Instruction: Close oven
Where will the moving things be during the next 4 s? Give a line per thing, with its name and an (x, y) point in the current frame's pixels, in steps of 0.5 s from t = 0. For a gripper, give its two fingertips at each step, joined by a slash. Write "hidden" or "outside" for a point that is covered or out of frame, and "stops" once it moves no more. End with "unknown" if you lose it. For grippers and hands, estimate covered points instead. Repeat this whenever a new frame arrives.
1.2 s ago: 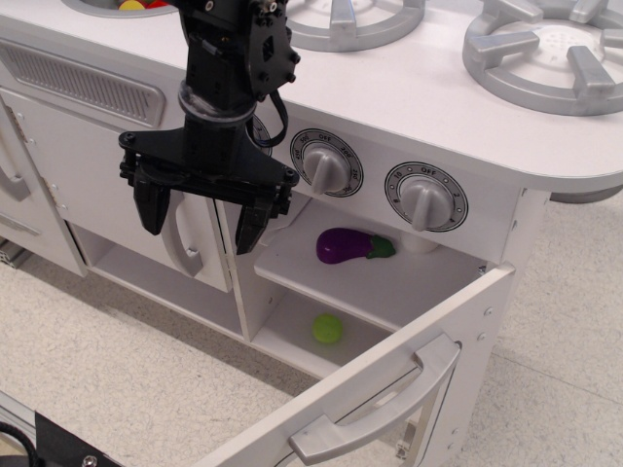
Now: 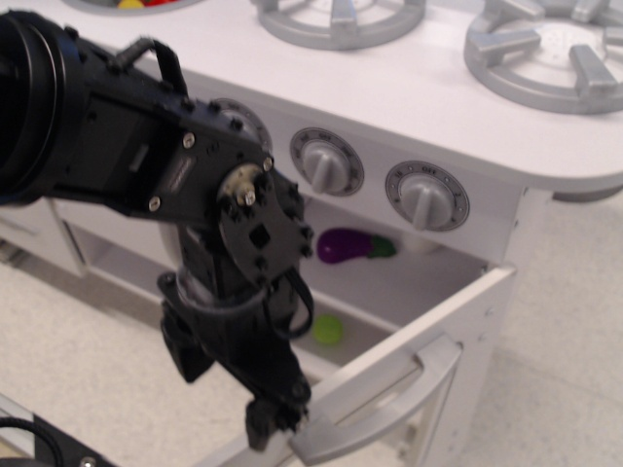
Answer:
white oven door with window: (376, 430) (361, 412) (347, 395) (332, 377) (329, 370) (329, 367) (332, 342) (341, 319) (348, 307)
black robot gripper: (190, 381)/(257, 449) (191, 356)/(259, 418) (192, 330)/(260, 386) (193, 304)/(262, 354) (214, 338)/(288, 380) (239, 376)/(316, 411) (251, 337)/(326, 365) (259, 302)/(332, 325) (261, 287)/(333, 308)

